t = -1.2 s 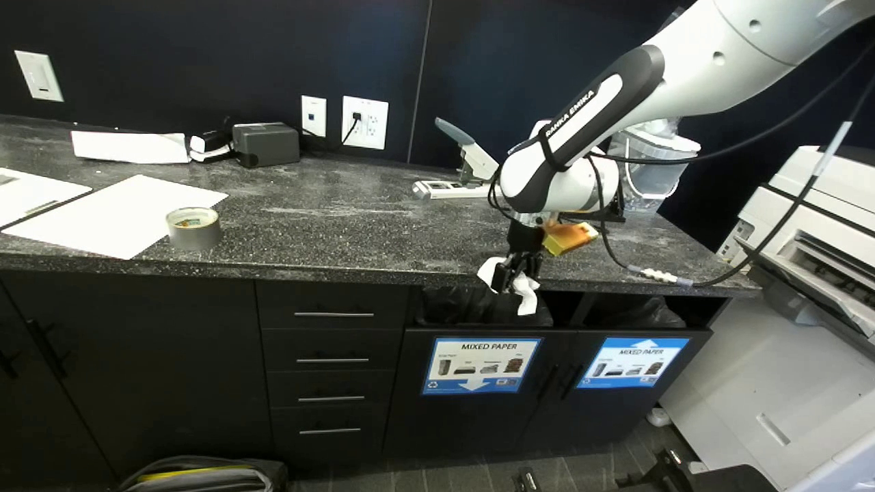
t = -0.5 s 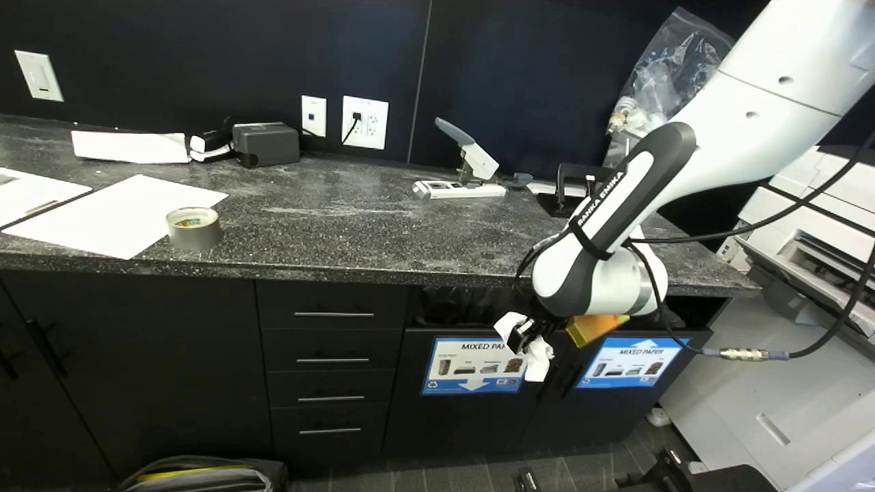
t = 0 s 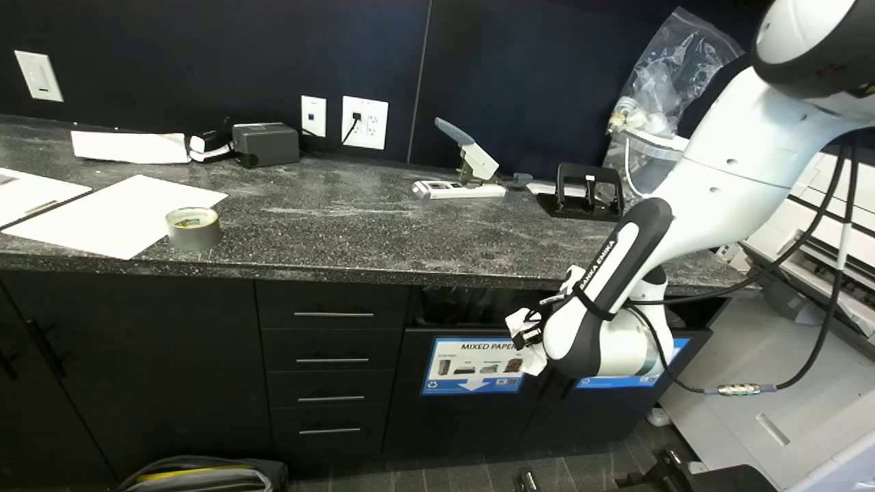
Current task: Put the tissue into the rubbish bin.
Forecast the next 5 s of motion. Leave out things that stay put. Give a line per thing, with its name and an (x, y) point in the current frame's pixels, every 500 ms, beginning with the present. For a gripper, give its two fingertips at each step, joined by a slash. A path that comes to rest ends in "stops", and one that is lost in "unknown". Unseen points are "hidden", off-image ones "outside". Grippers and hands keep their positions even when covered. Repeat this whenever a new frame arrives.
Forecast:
white crumpled tissue: (528, 340) (516, 329) (506, 322) (503, 314) (499, 310) (495, 307) hidden hidden hidden hidden hidden
gripper: (526, 343)/(522, 344) (514, 329)/(509, 330) (501, 326)/(496, 326) (498, 319)/(494, 320) (496, 311)/(492, 311) (501, 307)/(482, 308) (506, 307)/(476, 309) (511, 311)/(481, 317) (516, 324)/(485, 337) (535, 338)/(506, 358) (575, 319)/(549, 345)

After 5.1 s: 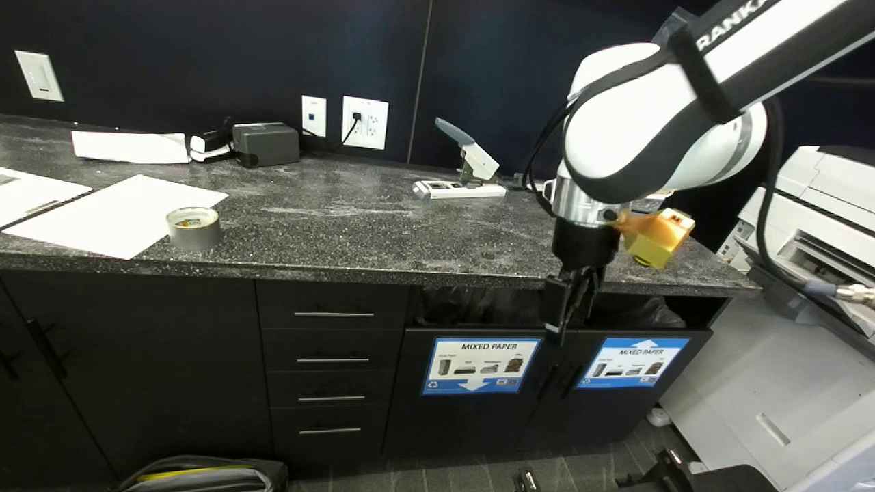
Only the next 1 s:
gripper: (580, 315)/(555, 342) (600, 255)/(578, 284) (700, 211)/(681, 234)

